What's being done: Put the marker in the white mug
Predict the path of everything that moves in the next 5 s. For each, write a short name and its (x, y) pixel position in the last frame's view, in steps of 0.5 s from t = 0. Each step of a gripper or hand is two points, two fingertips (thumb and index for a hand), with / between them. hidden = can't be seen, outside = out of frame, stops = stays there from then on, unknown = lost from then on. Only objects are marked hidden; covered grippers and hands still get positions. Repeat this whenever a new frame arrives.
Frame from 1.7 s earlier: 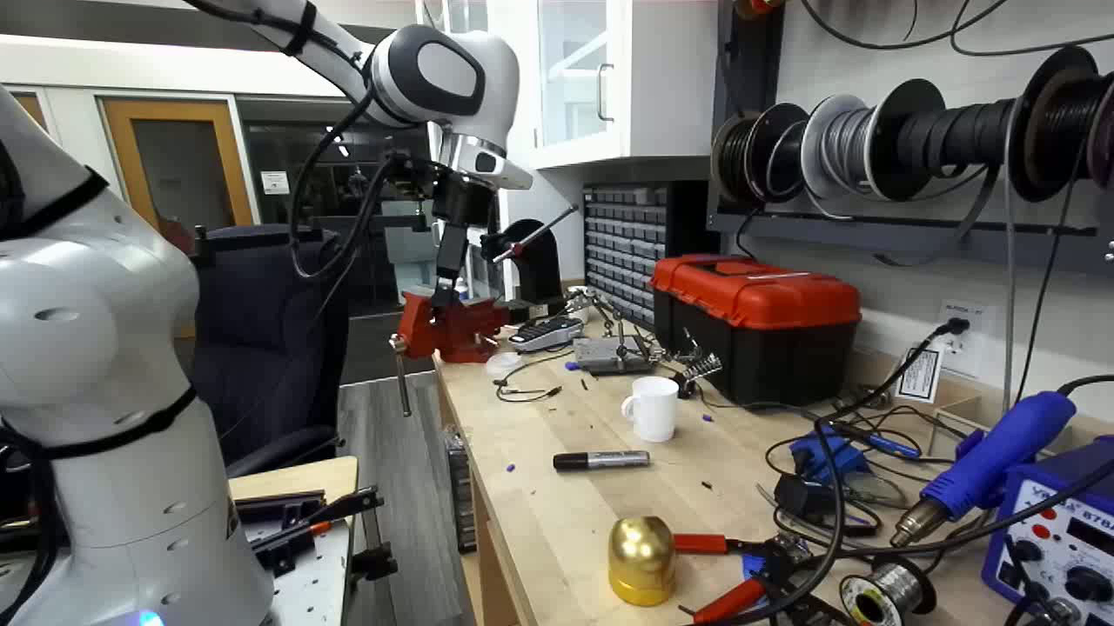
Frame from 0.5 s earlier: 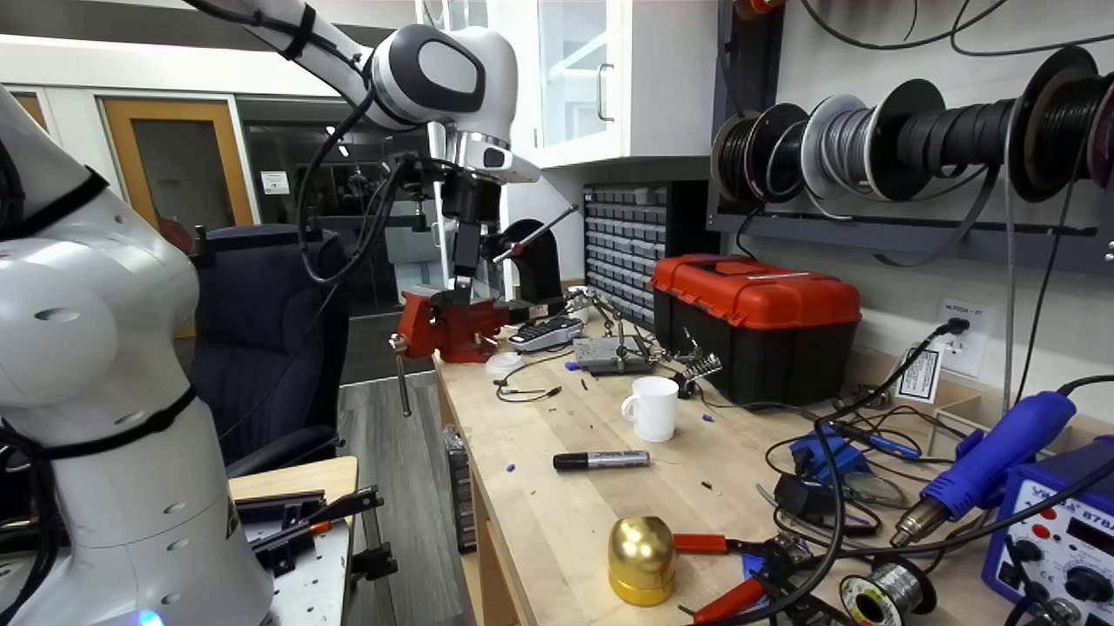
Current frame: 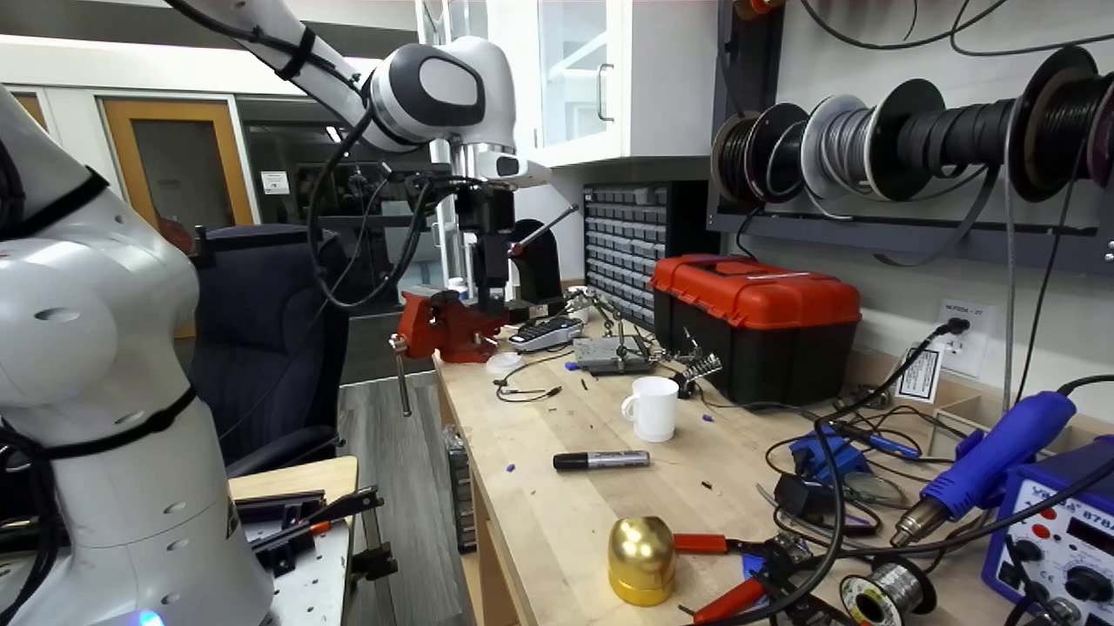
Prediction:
gripper: (497, 316)/(488, 312) (504, 330)/(494, 325) (509, 335)/(499, 328) (528, 378)/(517, 367) (563, 413)/(553, 398) (590, 428)/(584, 411) (596, 436)/(596, 413) (591, 430)/(588, 402) (590, 431)/(576, 402) (585, 441)/(568, 411) (589, 457)/(570, 428)

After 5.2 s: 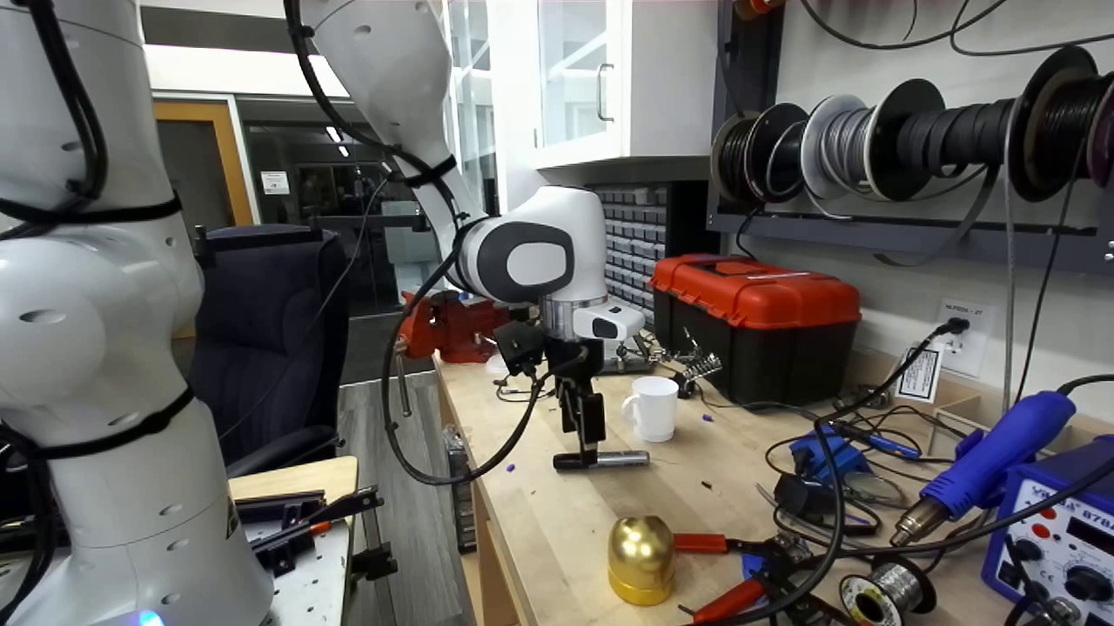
black and gray marker: (601, 459) (601, 459) (601, 459) (601, 457) (601, 455) (603, 444) (609, 422) (614, 395) (619, 374) (625, 354) (628, 344)
gripper: (588, 461)/(570, 431) (579, 478)/(567, 446) (577, 474)/(566, 443) (570, 476)/(560, 446) (572, 471)/(565, 454) (570, 467)/(567, 458) (578, 440)/(574, 433) (577, 406)/(573, 401) (605, 372)/(599, 368) (604, 346)/(598, 341) (605, 350)/(597, 344)

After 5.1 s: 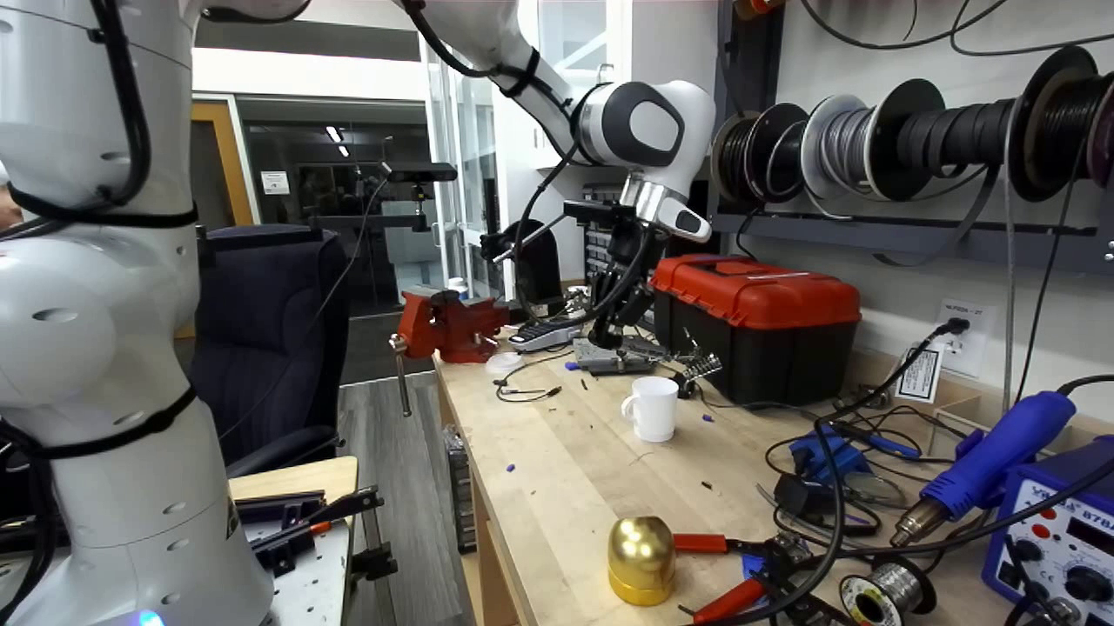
black and gray marker: (628, 344) (626, 343) (623, 346) (619, 356) (622, 364) (632, 369) (642, 372) (648, 372) (645, 380) (653, 397) (653, 398)
human hand: (7, 190)/(23, 216) (19, 189)/(35, 212) (26, 202)/(45, 214) (36, 207)/(53, 215) (47, 208)/(62, 214) (59, 202)/(73, 210) (70, 198)/(84, 207) (76, 199)/(89, 207) (78, 198)/(93, 205) (68, 186)/(96, 193) (32, 172)/(76, 182)
gripper: (605, 349)/(598, 343) (605, 342)/(596, 336) (605, 344)/(596, 338) (602, 355)/(593, 349) (604, 365)/(594, 359) (618, 371)/(607, 366) (636, 369)/(623, 364) (645, 365)/(631, 361) (642, 366)/(627, 362) (657, 361)/(620, 351) (684, 341)/(631, 329)

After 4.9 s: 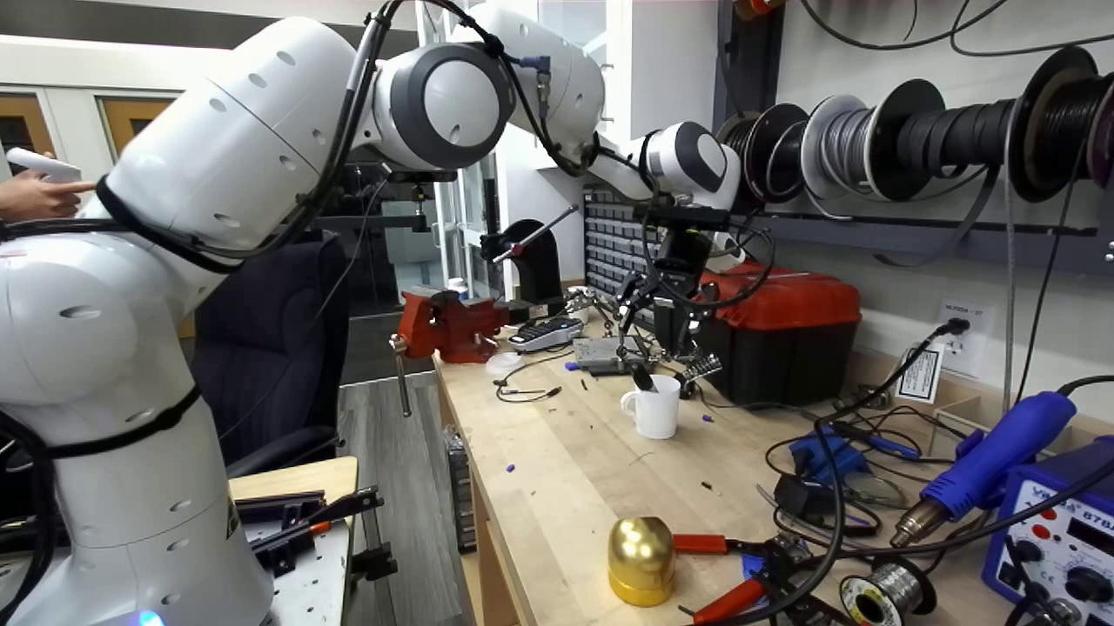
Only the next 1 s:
human hand: (42, 172)/(96, 184) (4, 171)/(24, 175) outside
gripper: (678, 347)/(625, 334) (692, 316)/(641, 305) (690, 295)/(639, 286)

